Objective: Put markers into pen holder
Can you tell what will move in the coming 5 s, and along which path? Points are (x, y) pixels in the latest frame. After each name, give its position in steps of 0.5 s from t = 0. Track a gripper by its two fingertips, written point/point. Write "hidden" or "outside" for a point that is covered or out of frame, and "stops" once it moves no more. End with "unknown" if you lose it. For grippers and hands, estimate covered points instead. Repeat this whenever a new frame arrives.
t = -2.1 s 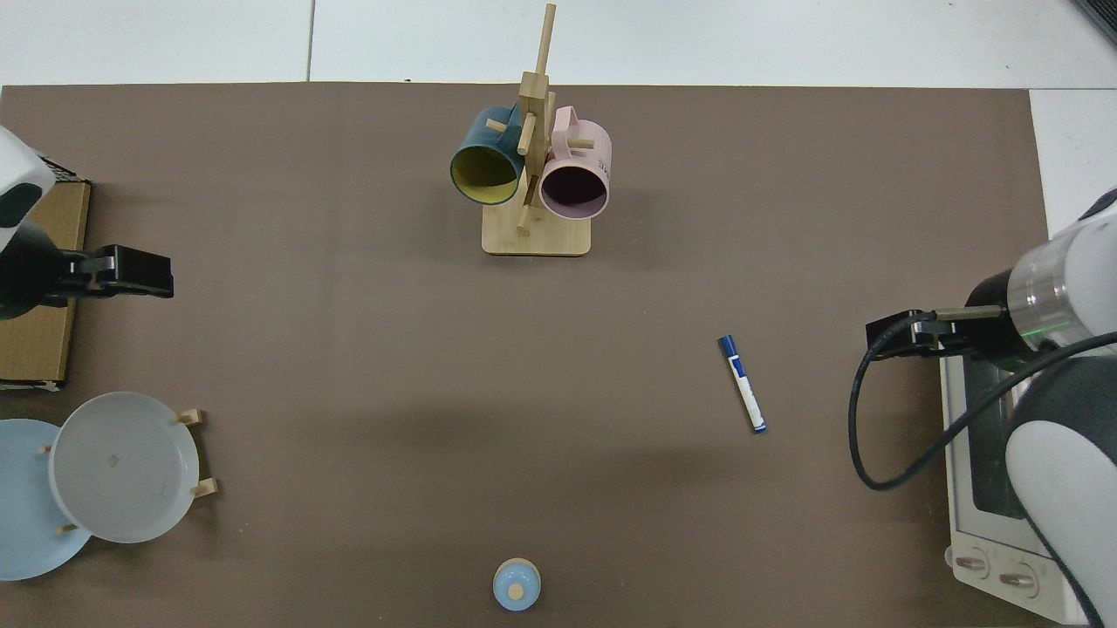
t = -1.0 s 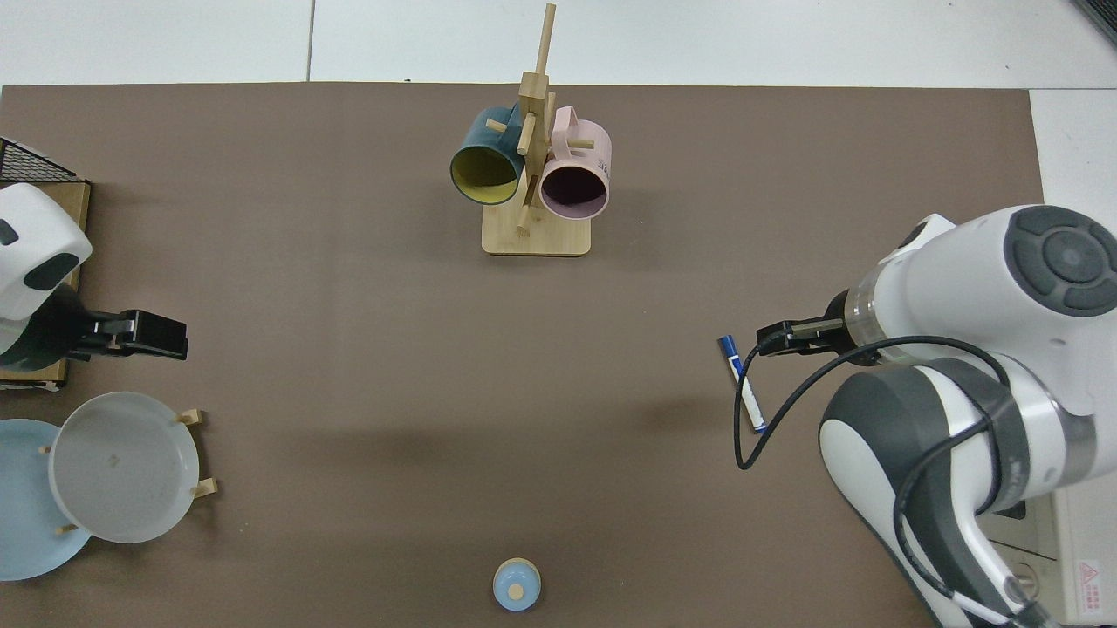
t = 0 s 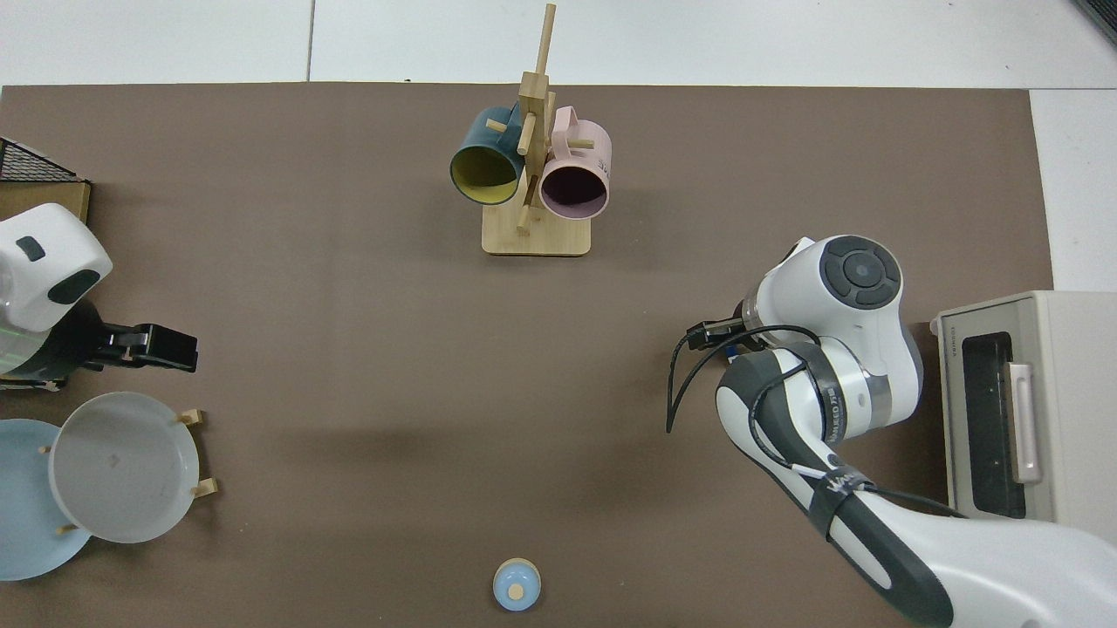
blue and white marker: (743, 384) hidden (743, 384) (738, 384) (730, 367) (684, 382) (626, 403) (575, 417) (538, 419) (513, 426) (497, 455)
robot's left gripper: (191, 362)/(104, 362) (183, 362)/(96, 363) (183, 362)/(96, 363) (183, 362)/(96, 363) (186, 361)/(99, 365) (234, 361)/(148, 367) (316, 380)/(231, 381) (381, 425)/(305, 400) (445, 470)/(381, 421) (491, 482)/(429, 427) (495, 498)/(435, 440)
robot's right gripper: (758, 338)/(699, 346) (757, 350)/(704, 357) (746, 356)/(717, 360) (736, 354)/(725, 354) (746, 319)/(734, 316) (698, 341)/(685, 337) (641, 370)/(628, 364) (594, 379)/(582, 372) (569, 378)/(558, 369) (547, 394)/(537, 383) (535, 430)/(525, 420)

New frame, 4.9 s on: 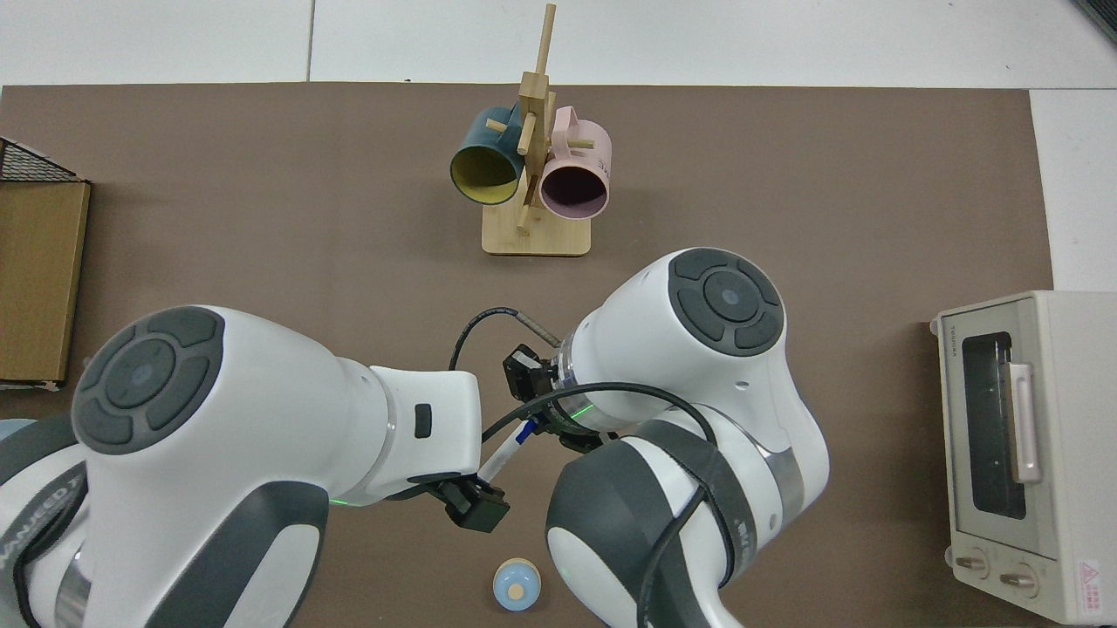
blue and white marker: (499, 457) (485, 440) (485, 441) (488, 437) (475, 428) (438, 405) (332, 385) (204, 365) (68, 328) hidden hidden
robot's left gripper: (494, 497)/(434, 439) (491, 502)/(436, 447) (475, 480)/(456, 462) (468, 475)/(456, 465) (467, 476)/(455, 466) (418, 457)/(406, 447) (297, 433)/(285, 424) (158, 418)/(145, 408) outside outside outside
robot's right gripper: (534, 429)/(524, 419) (519, 419)/(509, 408) (517, 418)/(507, 407) (514, 420)/(494, 397) (552, 409)/(489, 346) (713, 345)/(636, 316) (859, 314)/(771, 313) (970, 298)/(881, 300) (986, 302)/(894, 303) stops

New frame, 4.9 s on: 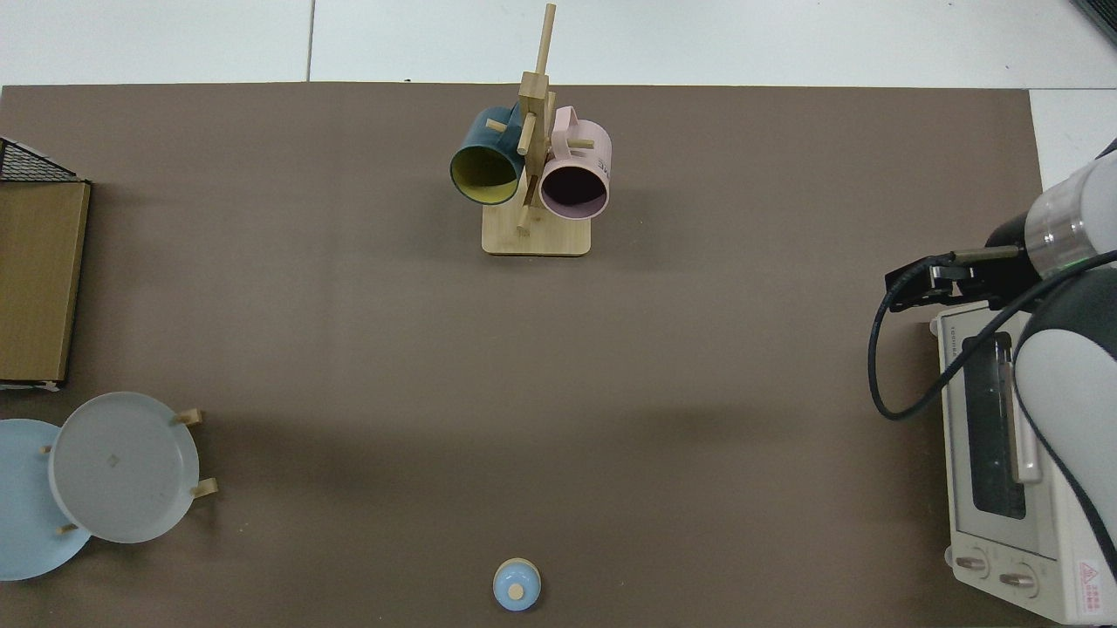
robot's left gripper: outside outside outside outside outside outside outside outside (118, 307)/(16, 295) (209, 284)/(115, 305) (224, 303)/(132, 331)

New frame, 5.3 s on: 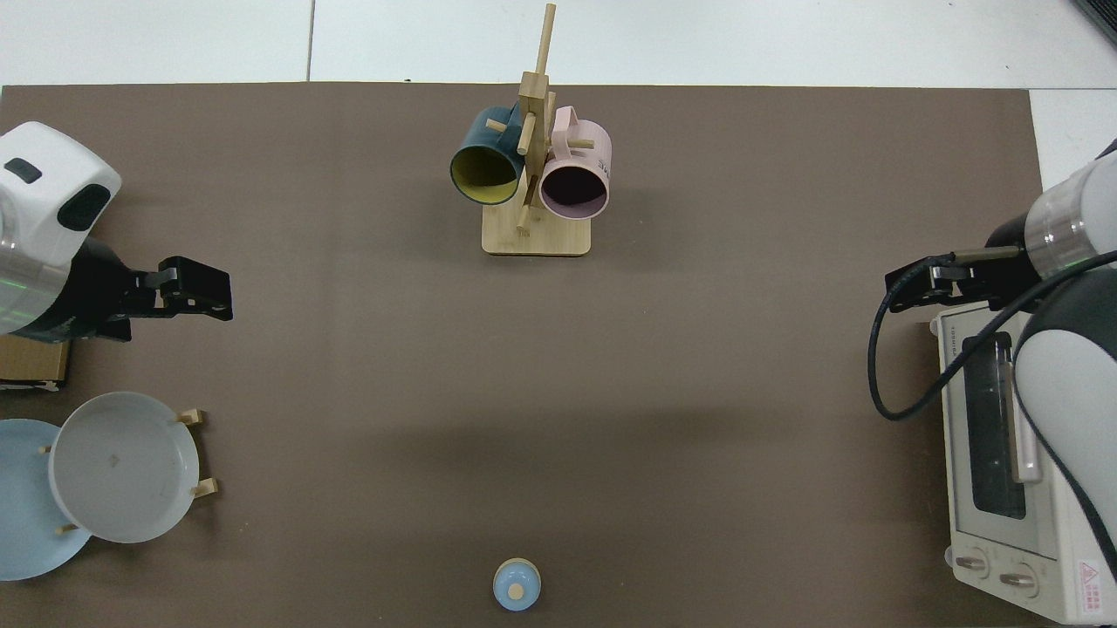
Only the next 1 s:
robot's left gripper: (226, 310)/(131, 331) (199, 309)/(104, 325) (204, 307)/(109, 321)

